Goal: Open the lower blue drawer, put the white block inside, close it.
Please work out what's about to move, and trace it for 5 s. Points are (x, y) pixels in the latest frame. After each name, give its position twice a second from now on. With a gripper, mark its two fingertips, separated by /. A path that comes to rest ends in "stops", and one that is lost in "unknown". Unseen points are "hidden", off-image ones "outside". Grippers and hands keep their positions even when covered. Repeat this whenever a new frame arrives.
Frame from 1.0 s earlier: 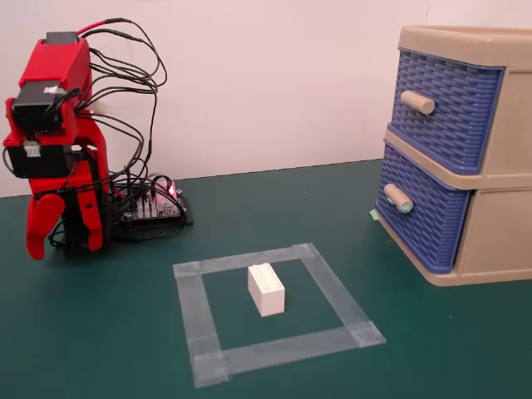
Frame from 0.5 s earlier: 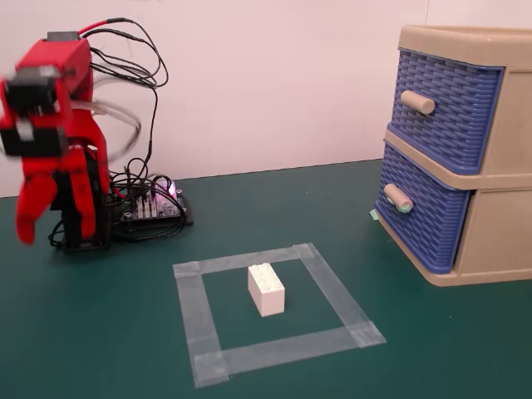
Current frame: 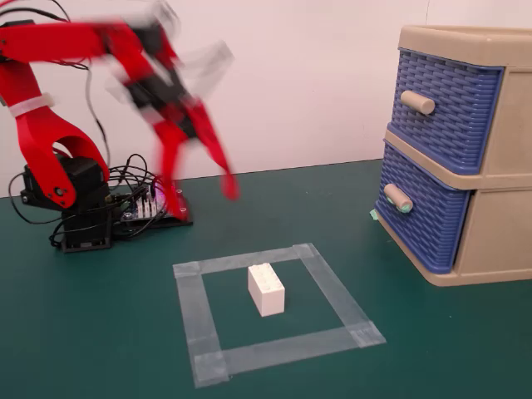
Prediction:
white block: (266, 289) (266, 289) (266, 289) (266, 289) (266, 289) (266, 289) (266, 289) (267, 289) (268, 289) (292, 238) (349, 111)
blue drawer with green-marked handle: (457, 204) (457, 204) (458, 204) (460, 204) (453, 204) (413, 207) (397, 209) stops
red robot gripper: (179, 219)/(233, 199) (318, 248)/(335, 202) (347, 234)/(361, 196) (376, 220)/(388, 191) (390, 210)/(400, 187) (344, 217)/(357, 194) (264, 212)/(298, 184) (231, 232)/(276, 205) (245, 273)/(286, 253) (278, 249)/(313, 231) (340, 126)/(362, 102)

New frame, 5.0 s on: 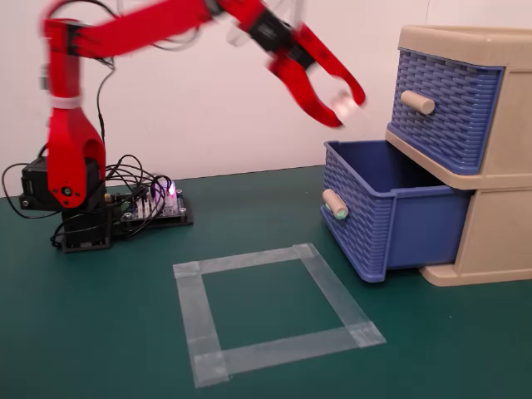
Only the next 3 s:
white block: (349, 111) (382, 169) (383, 206) hidden hidden hidden hidden
blue drawer with green-marked handle: (397, 209) (397, 209) (397, 209) (441, 205) (460, 204) stops
red robot gripper: (340, 126)/(362, 102) (364, 147)/(391, 124) (235, 142)/(286, 128) (349, 205)/(390, 181) (301, 211)/(350, 190) (61, 218)/(139, 211) (37, 244)/(96, 239)

